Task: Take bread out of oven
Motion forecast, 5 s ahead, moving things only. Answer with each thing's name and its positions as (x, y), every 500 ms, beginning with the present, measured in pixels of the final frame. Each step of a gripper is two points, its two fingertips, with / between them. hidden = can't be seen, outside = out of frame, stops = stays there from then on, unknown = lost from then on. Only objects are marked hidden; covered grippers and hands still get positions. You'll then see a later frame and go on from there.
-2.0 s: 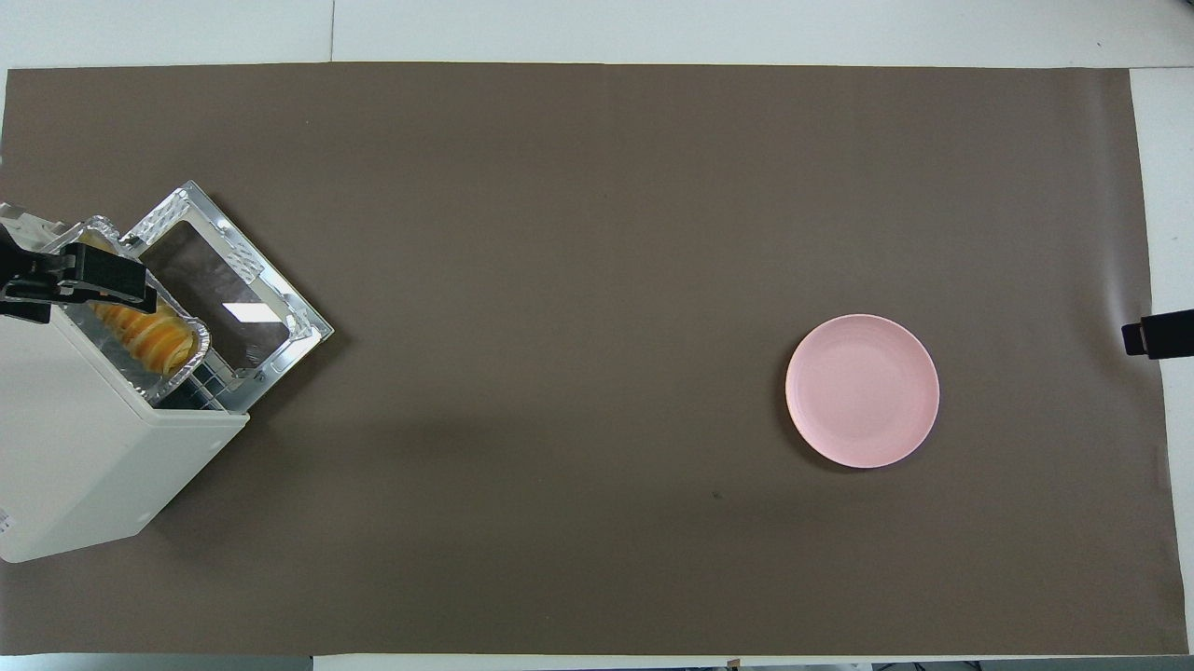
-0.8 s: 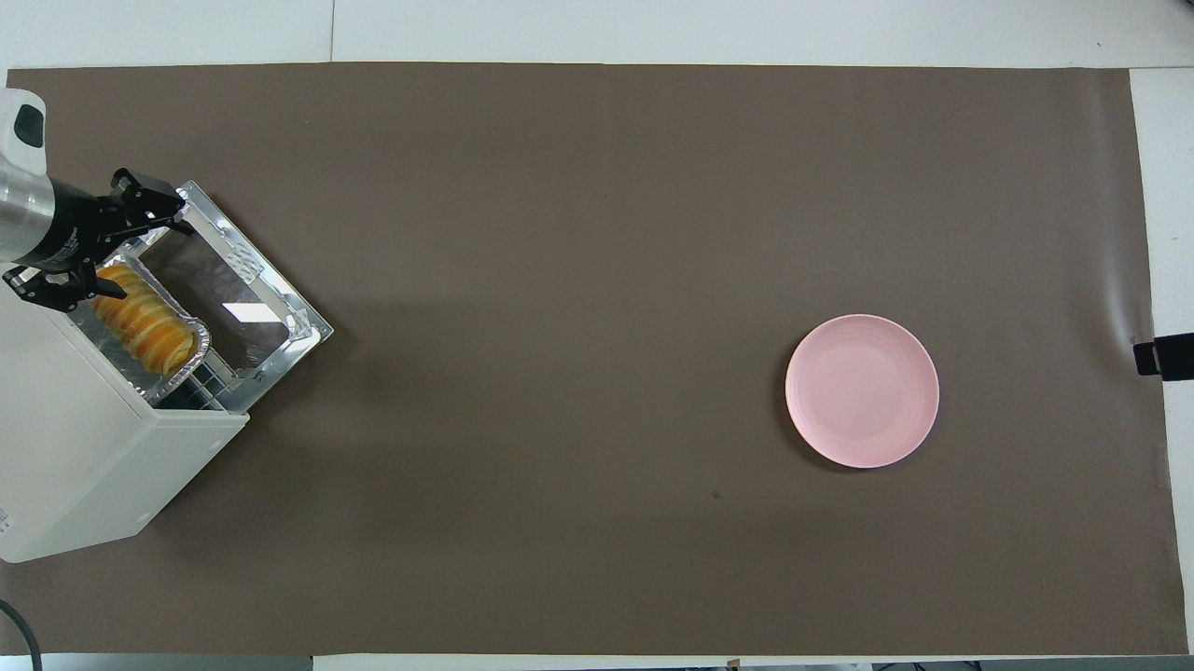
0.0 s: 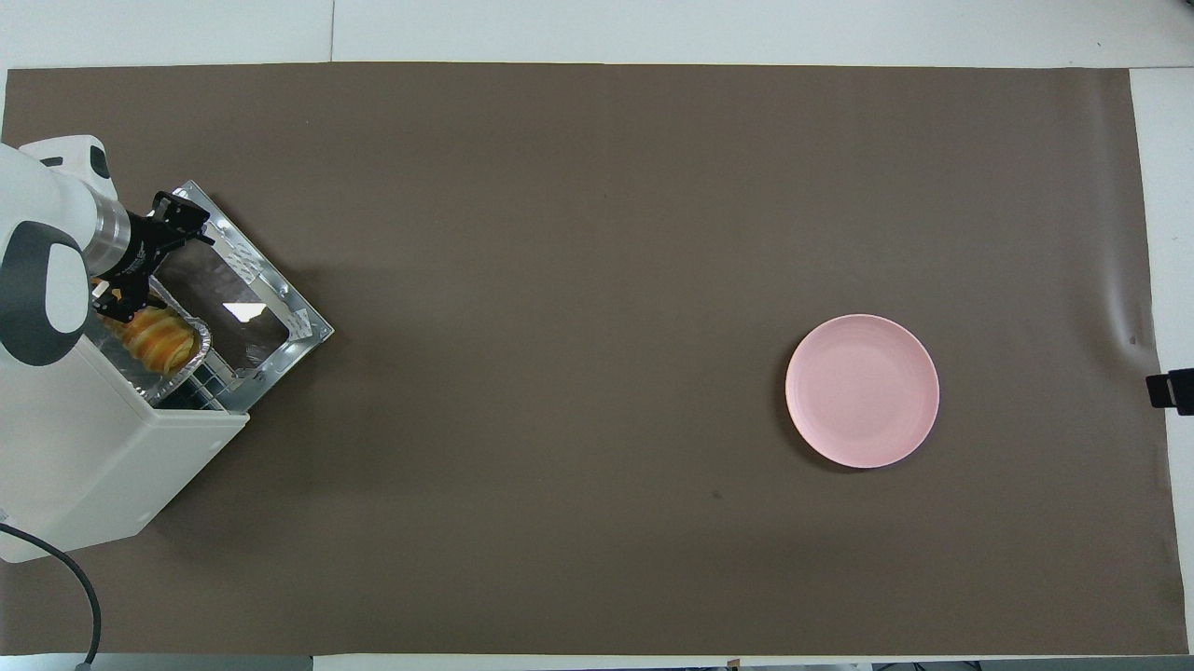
aluminium foil tray: (131, 311) (135, 311) (175, 301) (302, 274) (475, 276) (515, 297) stops
golden ridged bread loaf: (140, 321) (146, 320) (186, 305) (289, 272) hidden hidden (532, 304) stops
robot's left gripper: (202, 239)/(157, 298) (212, 251)/(171, 304) (203, 282)/(199, 286) (385, 238)/(384, 238) (543, 299)/(542, 299) (571, 293)/(538, 297) (327, 211)/(245, 233) (139, 286)/(44, 309) (134, 323)/(36, 344) (143, 312)/(44, 329) (152, 309)/(51, 323)
robot's right gripper: outside/(1165, 397) outside/(1165, 397) outside/(1165, 397) outside/(1174, 413) outside/(1175, 415) outside/(1142, 403) (1188, 369)/(1076, 381) (827, 305)/(740, 311) (629, 276)/(558, 271) (603, 273)/(537, 272) (578, 276)/(547, 277)

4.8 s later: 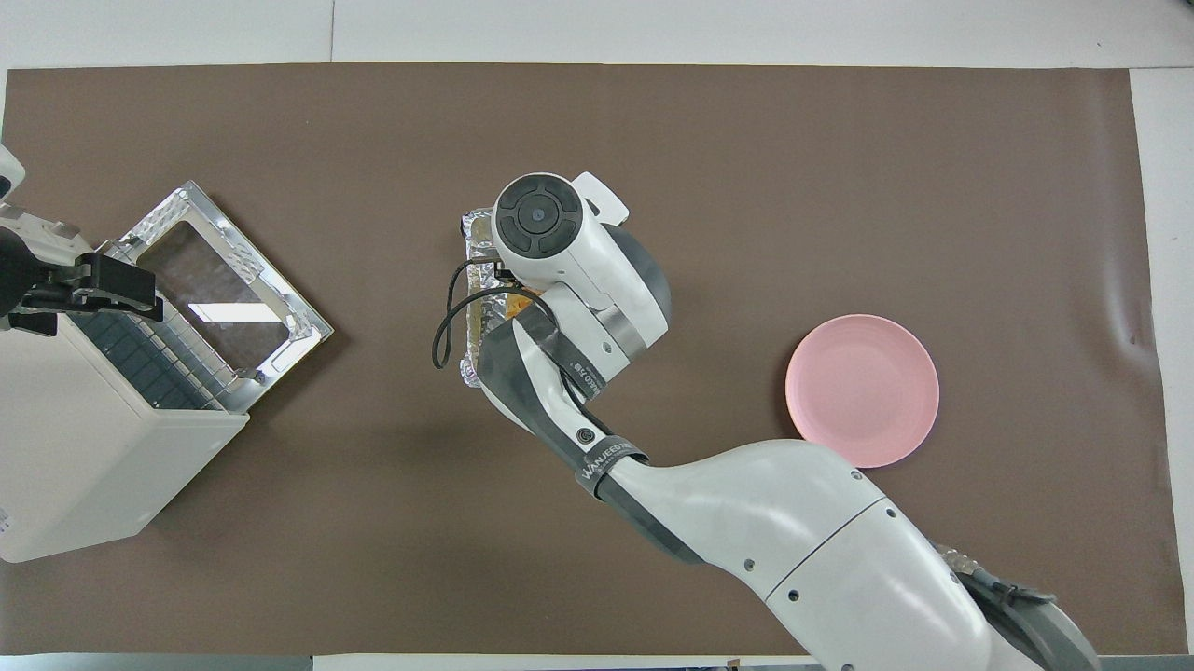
aluminium foil tray: (517, 298) (527, 294) (564, 274) (698, 235) (831, 196) (845, 203) (845, 205) stops
golden ridged bread loaf: (532, 304) (540, 299) (577, 280) (710, 239) (842, 198) (853, 208) (853, 211) (853, 211) (850, 220) (861, 230) (886, 291)
robot's right gripper: (588, 279)/(538, 279) (569, 272)/(565, 272) (606, 252)/(604, 252) (777, 178)/(775, 178) (874, 165)/(872, 165) (890, 180)/(859, 189) (881, 175)/(816, 195) (870, 188)/(810, 207) (850, 204)/(831, 209) (864, 213)/(856, 216) (894, 261)/(885, 264)

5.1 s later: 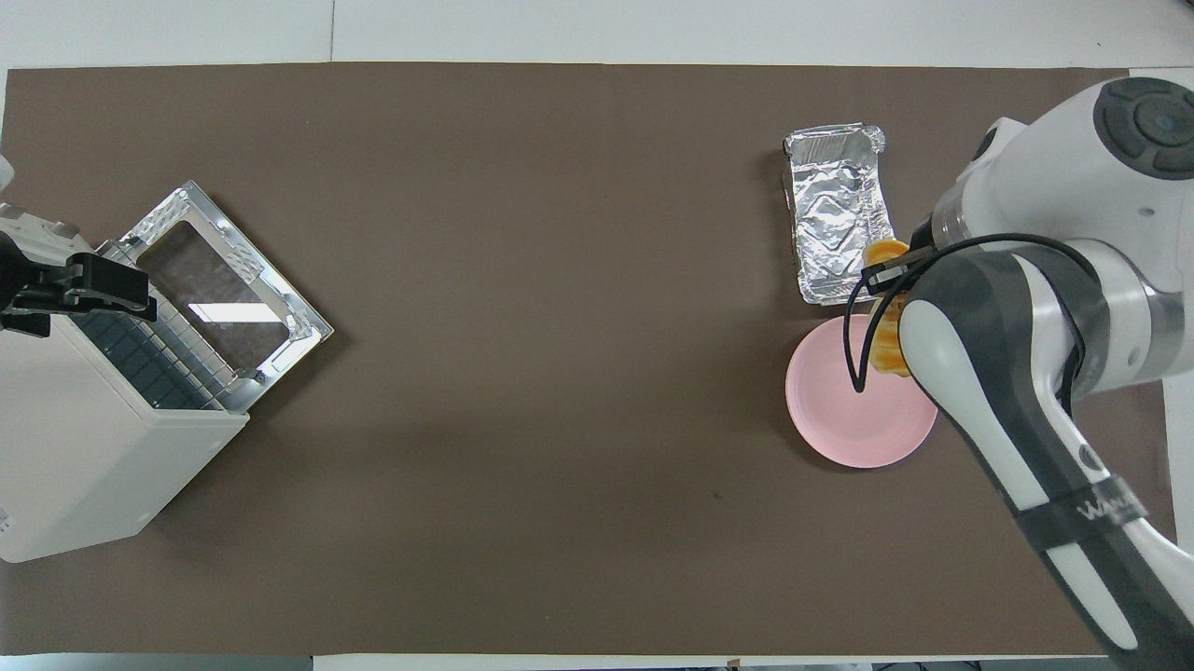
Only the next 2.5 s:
golden ridged bread loaf: (892, 309) (885, 419) (858, 421) (856, 408) stops
robot's right gripper: (897, 288)/(887, 291) (887, 401)/(878, 404) (855, 405)/(847, 407) (861, 387)/(833, 396) (923, 343)/(850, 366) (1072, 310)/(978, 331)

